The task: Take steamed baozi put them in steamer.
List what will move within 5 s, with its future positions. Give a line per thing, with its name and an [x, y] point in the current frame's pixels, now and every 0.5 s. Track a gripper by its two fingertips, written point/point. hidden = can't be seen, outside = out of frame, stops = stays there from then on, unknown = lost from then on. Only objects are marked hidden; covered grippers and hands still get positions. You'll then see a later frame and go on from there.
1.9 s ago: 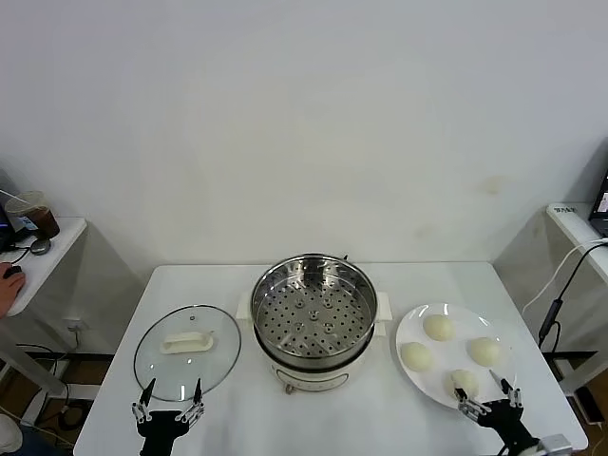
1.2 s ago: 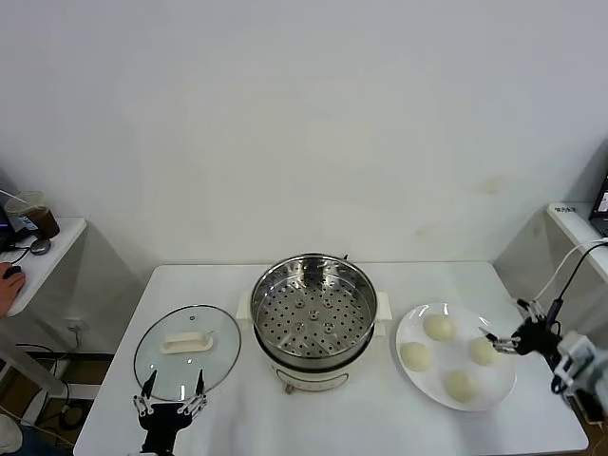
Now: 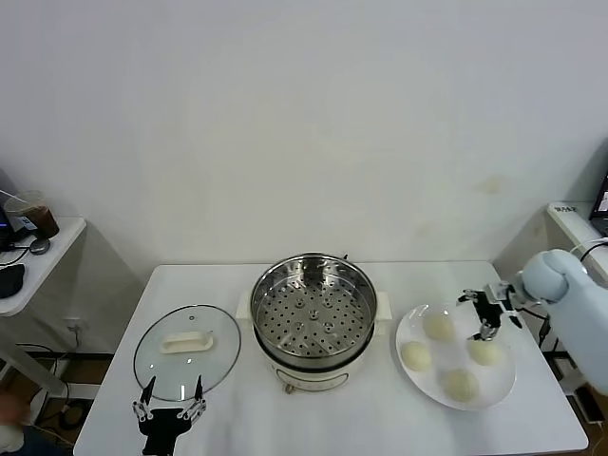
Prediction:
white baozi: [439, 327] [439, 327] [439, 326] [439, 315] [423, 298] [381, 281] [340, 263] [319, 265] [312, 277] [309, 284] [309, 284]
robot's left gripper: [155, 375]/[199, 374] [155, 376]/[199, 375] [156, 376]/[199, 375] [157, 374]/[201, 373] [157, 368]/[201, 367] [150, 365]/[195, 363] stops
robot's right gripper: [448, 307]/[460, 339] [433, 312]/[445, 343] [432, 315]/[443, 343] [436, 310]/[444, 332] [410, 255]/[419, 277] [339, 229]/[359, 249] [310, 255]/[336, 264] [303, 270]/[329, 276] [296, 280]/[322, 286] [287, 277]/[321, 285] [303, 224]/[331, 250]

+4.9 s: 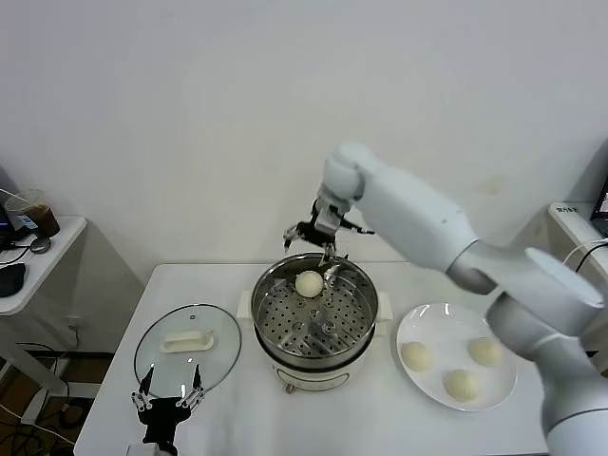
white baozi: [416, 356] [416, 356] [416, 356] [416, 356] [416, 356] [416, 356] [416, 356] [415, 355] [425, 341] [433, 310] [371, 281]
robot's left gripper: [152, 366]/[197, 363] [155, 363]/[199, 361] [157, 365]/[201, 364] [157, 369]/[201, 368] [157, 371]/[201, 369] [157, 371]/[200, 369] [157, 372]/[200, 370] [158, 372]/[201, 370] [161, 369]/[204, 367] [163, 361]/[206, 360] [160, 356]/[205, 354]
robot's right gripper: [292, 235]/[323, 256] [380, 222]/[393, 256] [447, 298]/[456, 334] [448, 332]/[458, 368] [430, 341]/[440, 375] [416, 342]/[426, 375] [412, 344]/[421, 377] [414, 347]/[421, 376] [424, 343]/[428, 360] [425, 295]/[430, 314] [363, 264]/[369, 283]

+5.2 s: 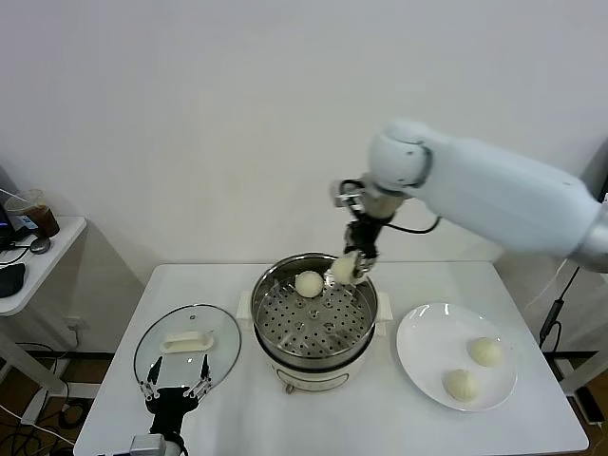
white baozi: [346, 269] [291, 292] [278, 308] [277, 310] stops
robot's left gripper: [161, 355]/[205, 353] [162, 351]/[206, 348] [159, 348]/[204, 345] [159, 348]/[203, 345] [158, 348]/[203, 345] [163, 357]/[207, 354] [163, 368]/[206, 365] stops
robot's right gripper: [335, 269]/[341, 287] [286, 292]/[292, 310] [276, 304]/[281, 321] [273, 300]/[281, 328] [302, 268]/[314, 301] [410, 272]/[423, 307] [467, 333]/[485, 370] [466, 354]/[484, 390] [461, 366]/[478, 402] [456, 370]/[472, 405] [456, 375]/[470, 405]

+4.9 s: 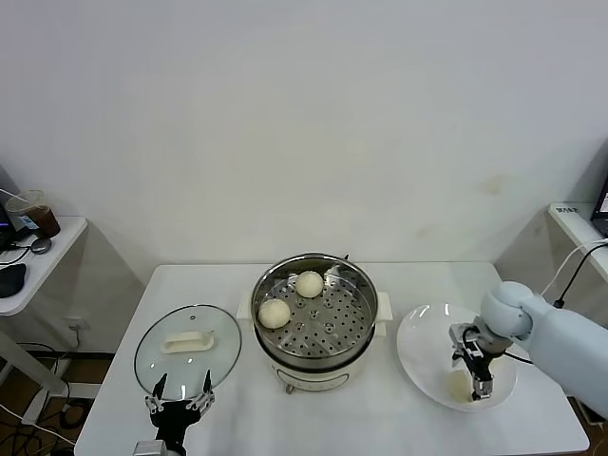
white baozi: [462, 385] [462, 383] [462, 365] [402, 305] [354, 282] [327, 314] [314, 334] [311, 339] stops
robot's left gripper: [166, 372]/[207, 369] [166, 372]/[207, 369] [165, 367]/[207, 363] [155, 363]/[198, 359] [154, 361]/[198, 356] [154, 361]/[198, 356] [155, 360]/[199, 355] [157, 360]/[201, 355] [159, 359]/[202, 355] [159, 361]/[202, 358] [156, 374]/[199, 370]
robot's right gripper: [455, 373]/[471, 406] [459, 377]/[469, 400] [454, 352]/[462, 372] [393, 272]/[403, 291] [338, 281]/[358, 295] [315, 319]/[339, 322] [303, 341]/[326, 339] [295, 337]/[331, 335] [333, 273]/[366, 299] [454, 282]/[467, 318] [497, 321]/[508, 356]

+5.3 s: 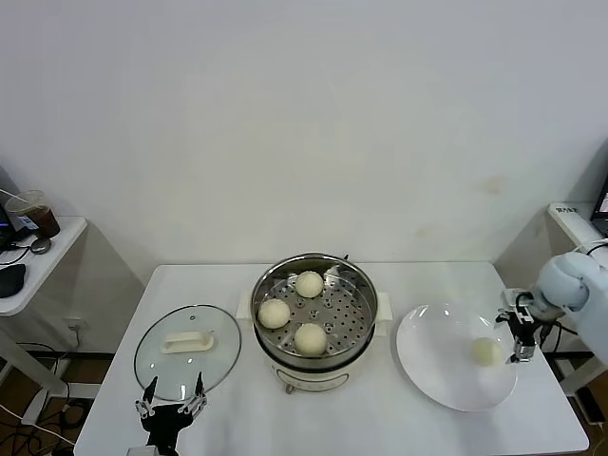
white baozi: [485, 351] [485, 351] [486, 351] [487, 349] [478, 326] [422, 283] [379, 272] [362, 285] [345, 298] [340, 305] [341, 307]
robot's left gripper: [156, 375]/[199, 371] [158, 376]/[200, 372] [158, 377]/[200, 372] [159, 377]/[201, 372] [160, 371]/[203, 366] [161, 358]/[204, 354] stops
robot's right gripper: [496, 332]/[507, 366] [486, 335]/[496, 369] [481, 339]/[491, 372] [485, 344]/[491, 363] [486, 329]/[489, 340] [419, 273]/[422, 285] [361, 270]/[363, 281] [340, 291]/[343, 302] [338, 299]/[341, 311] [340, 292]/[347, 318] [351, 268]/[354, 303]

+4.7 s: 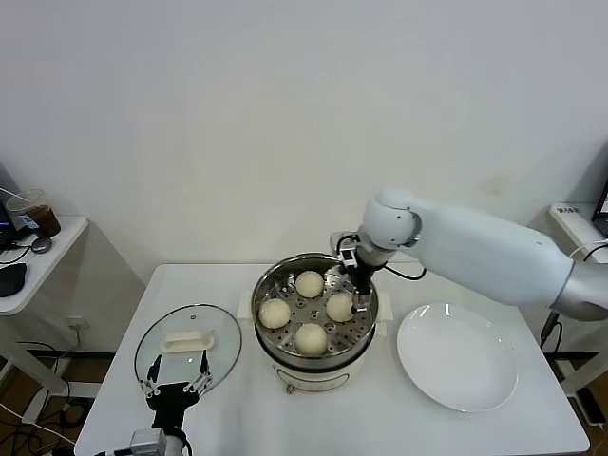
robot's left gripper: [159, 354]/[203, 349] [153, 355]/[197, 349] [150, 357]/[195, 351] [134, 333]/[181, 337] [156, 320]/[180, 340] [170, 321]/[182, 342] [176, 322]/[183, 344] [172, 318]/[177, 340] [176, 310]/[181, 332] [172, 303]/[178, 324] [173, 310]/[176, 321]
robot's right gripper: [344, 285]/[351, 318] [356, 237]/[352, 272] [420, 161]/[390, 185] [486, 240]/[451, 240] [498, 307]/[461, 301] [492, 328]/[455, 320] [489, 335]/[452, 328] [487, 338]/[450, 331] [485, 341]/[449, 334] stops

